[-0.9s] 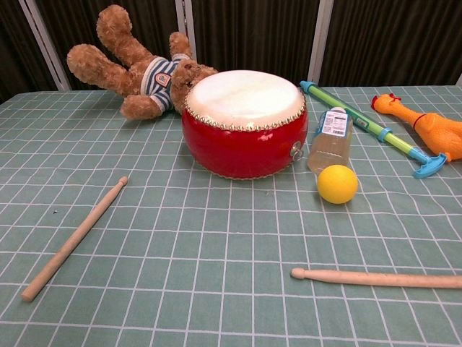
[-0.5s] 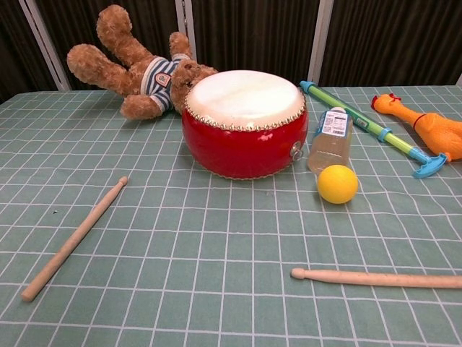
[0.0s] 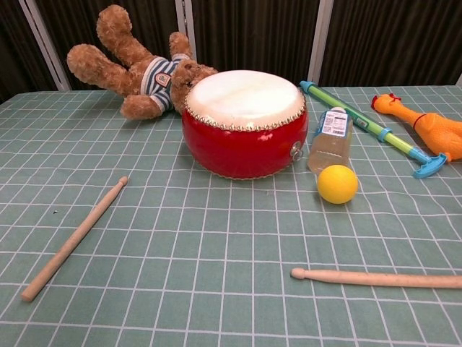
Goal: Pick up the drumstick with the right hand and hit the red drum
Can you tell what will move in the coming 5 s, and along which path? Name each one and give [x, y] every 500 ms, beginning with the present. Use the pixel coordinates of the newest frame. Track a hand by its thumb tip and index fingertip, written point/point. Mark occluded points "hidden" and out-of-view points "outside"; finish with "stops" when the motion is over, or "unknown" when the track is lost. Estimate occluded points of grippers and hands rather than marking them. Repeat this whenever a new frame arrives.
wooden drumstick: [385, 279] [385, 279] [385, 279] [385, 279] [385, 279] [385, 257] [386, 137] [381, 43] [344, 7] [320, 87] [290, 82]
right robot hand: outside [461, 249]/[452, 210] [443, 294]/[417, 257] [446, 299]/[428, 267] [448, 290]/[439, 273] [451, 265]/[442, 249] [452, 153]/[448, 136] [442, 72]/[445, 56] [389, 43]/[396, 30] [365, 95]/[366, 78] [334, 94]/[337, 76]

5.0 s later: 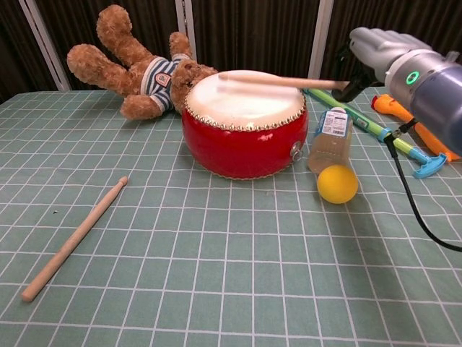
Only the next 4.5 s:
wooden drumstick: [290, 82] [320, 30] [357, 1] [292, 32] [305, 88] [332, 74] [385, 140] [382, 219] [380, 229] [375, 221]
right robot hand: [334, 94]/[337, 76] [369, 64]/[371, 46] [380, 41]/[389, 28] [344, 56]/[345, 38] [352, 84]/[342, 67] [389, 73]/[383, 52] [454, 146]/[450, 130] [455, 222]/[445, 202] [458, 232]/[431, 199] outside

